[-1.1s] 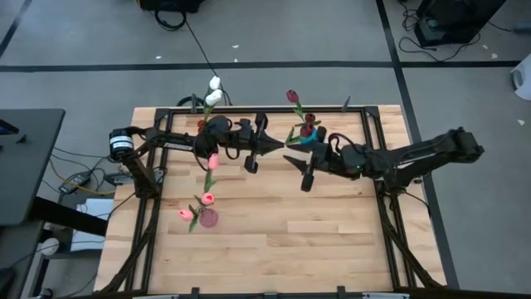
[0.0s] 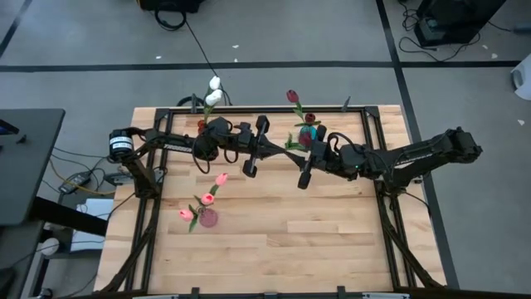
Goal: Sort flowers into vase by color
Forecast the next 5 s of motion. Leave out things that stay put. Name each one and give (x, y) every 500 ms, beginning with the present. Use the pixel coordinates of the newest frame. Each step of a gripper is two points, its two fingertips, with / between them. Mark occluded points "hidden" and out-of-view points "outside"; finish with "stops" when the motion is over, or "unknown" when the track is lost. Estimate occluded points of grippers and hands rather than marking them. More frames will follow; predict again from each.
dark red tulip: (294, 145) (295, 147) (316, 138) (337, 125) (339, 118) (337, 114) (324, 121) (316, 124) stops
robot's left gripper: (282, 149)/(282, 149) (283, 148)/(283, 149) (269, 133)/(267, 142) (252, 136)/(250, 145) (238, 133)/(238, 138) (233, 138)/(233, 143) (233, 139)/(233, 143) (231, 141)/(231, 145) (215, 142)/(214, 147) (200, 144)/(201, 148) (197, 147)/(198, 150)
robot's right gripper: (283, 151)/(286, 144) (279, 146)/(280, 144) (306, 141)/(306, 140) (327, 126)/(328, 125) (326, 118)/(327, 117) (326, 115)/(327, 114) (319, 118)/(320, 117) (311, 129)/(313, 126) (327, 132)/(330, 128) (333, 137)/(336, 133) (332, 143)/(335, 139)

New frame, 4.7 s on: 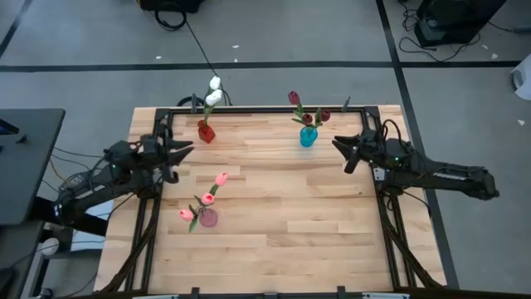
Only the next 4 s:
robot's left gripper: (193, 143)/(194, 147) (198, 147)/(198, 149) (201, 155)/(201, 156) (203, 156)/(203, 157) (201, 152)/(201, 153) stops
robot's right gripper: (332, 141)/(334, 137) (329, 152)/(331, 148) (331, 156)/(332, 151) stops

